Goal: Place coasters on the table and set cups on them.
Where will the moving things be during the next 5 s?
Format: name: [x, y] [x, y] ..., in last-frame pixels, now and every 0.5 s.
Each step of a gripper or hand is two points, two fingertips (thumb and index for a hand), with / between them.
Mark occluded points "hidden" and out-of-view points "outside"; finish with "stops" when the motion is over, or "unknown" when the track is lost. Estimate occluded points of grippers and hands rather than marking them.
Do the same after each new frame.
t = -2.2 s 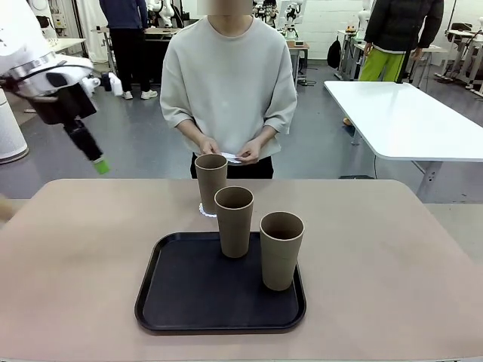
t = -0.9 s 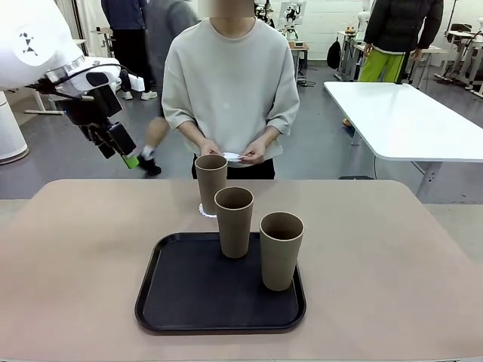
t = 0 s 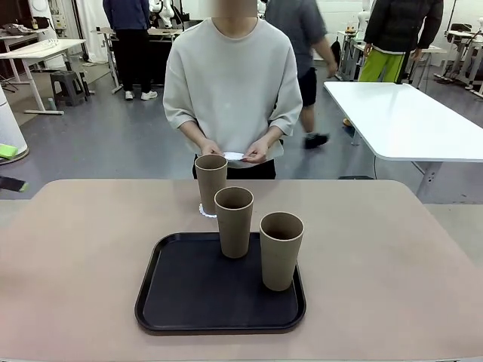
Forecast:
white scalloped coaster: [233, 156] [235, 157] [236, 158] [239, 155] [303, 177] [328, 195] [352, 213] [357, 216] stops
white scalloped coaster: [232, 157] [233, 158] [234, 158] [232, 155] [232, 155] [232, 156] [231, 156] [226, 156] [217, 156] stops
hand on the left: [224, 155]/[220, 159] [225, 156]/[221, 160] [224, 155]/[220, 160] [222, 154]/[218, 159] [221, 155]/[217, 159] [220, 155]/[217, 159] [220, 155]/[216, 160] [215, 155]/[212, 160] [207, 155]/[204, 162] stops
hand on the right: [244, 156]/[241, 160] [244, 157]/[243, 161] [242, 158]/[245, 162] [250, 153]/[246, 159] [314, 172]/[319, 176] [326, 178]/[333, 181] [337, 185]/[347, 187] [265, 165]/[270, 169] [231, 158]/[234, 163] stops
robot's left gripper: [11, 156]/[22, 187] outside outside stops
robot's right gripper: outside outside outside outside outside outside outside outside outside/[454, 191] [467, 211]/[435, 216] [461, 201]/[432, 211]

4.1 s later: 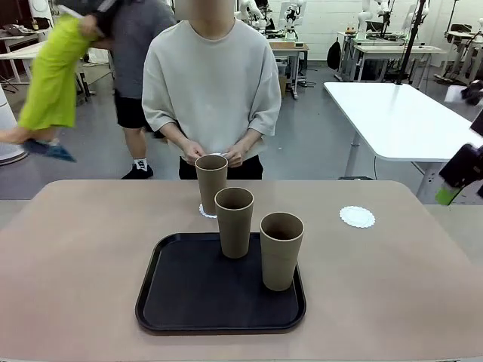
white scalloped coaster: [215, 156] [217, 157] [219, 157] [222, 158] [224, 159] stops
hand on the left: [205, 155]/[202, 162] [207, 155]/[204, 162] [210, 155]/[206, 162] [212, 155]/[208, 161] [214, 155]/[210, 161] [217, 155]/[212, 161] stops
robot's right gripper: outside/[443, 200] [467, 209]/[434, 214] [449, 195]/[424, 210] [368, 197]/[375, 224] [361, 195]/[377, 220] [360, 192]/[376, 218] [342, 201]/[356, 231] [334, 218]/[353, 245] [328, 220]/[346, 245] [330, 220]/[347, 245] [319, 223]/[333, 251]

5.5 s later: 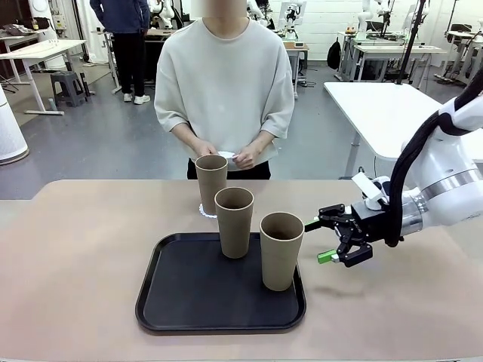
brown paper cup: [281, 250] [281, 250] [281, 250] [281, 250] [281, 250] [281, 250] [278, 251] [282, 244] [285, 237] [308, 200] [325, 163]
robot's right gripper: [305, 229]/[317, 258] [295, 235]/[309, 264] [288, 237]/[302, 265] [283, 240]/[297, 267] [280, 241]/[295, 269] [274, 242]/[289, 269] [267, 245]/[284, 271] [264, 248]/[278, 270] [266, 246]/[280, 267] [299, 194]/[312, 214] [313, 159]/[325, 176]

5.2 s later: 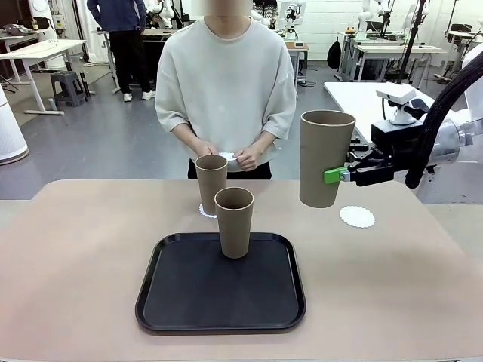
brown paper cup: [325, 157] [326, 157] [386, 132] [404, 124] [403, 126] [389, 159] [380, 166] [372, 172] [371, 172] [373, 176] [368, 186]
robot's right gripper: [312, 160]/[324, 176] [313, 160]/[325, 176] [384, 132]/[395, 143] [392, 128]/[401, 138] [391, 130]/[400, 140] [379, 160]/[390, 173] [371, 167]/[380, 180] [362, 173]/[370, 185] [363, 173]/[370, 184] [363, 177]/[372, 189] [358, 185]/[368, 199]

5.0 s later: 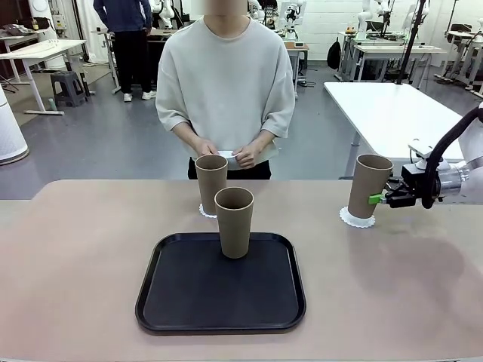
robot's right gripper: [358, 185]/[368, 199] [356, 187]/[366, 201] [356, 189]/[365, 202] [356, 189]/[365, 203] [356, 191]/[365, 204] [356, 192]/[365, 205] [356, 192]/[368, 208] [358, 195]/[370, 210] [361, 200]/[372, 214] [379, 195]/[388, 209] [424, 176]/[430, 192]

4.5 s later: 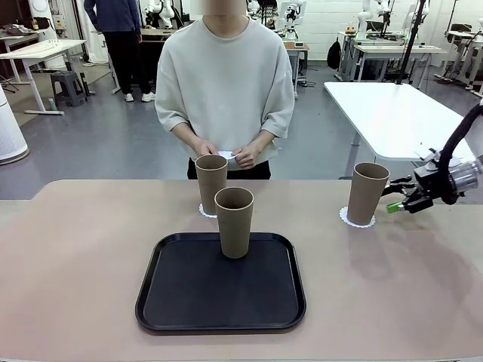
robot's right gripper: [379, 195]/[388, 209] [424, 176]/[430, 192] [442, 183]/[445, 200] [417, 174]/[407, 190] [420, 174]/[406, 188] [417, 173]/[404, 188] [418, 173]/[405, 188] [453, 191]/[428, 201] [459, 196]/[433, 204] [454, 200]/[442, 192] [464, 202]/[481, 178]

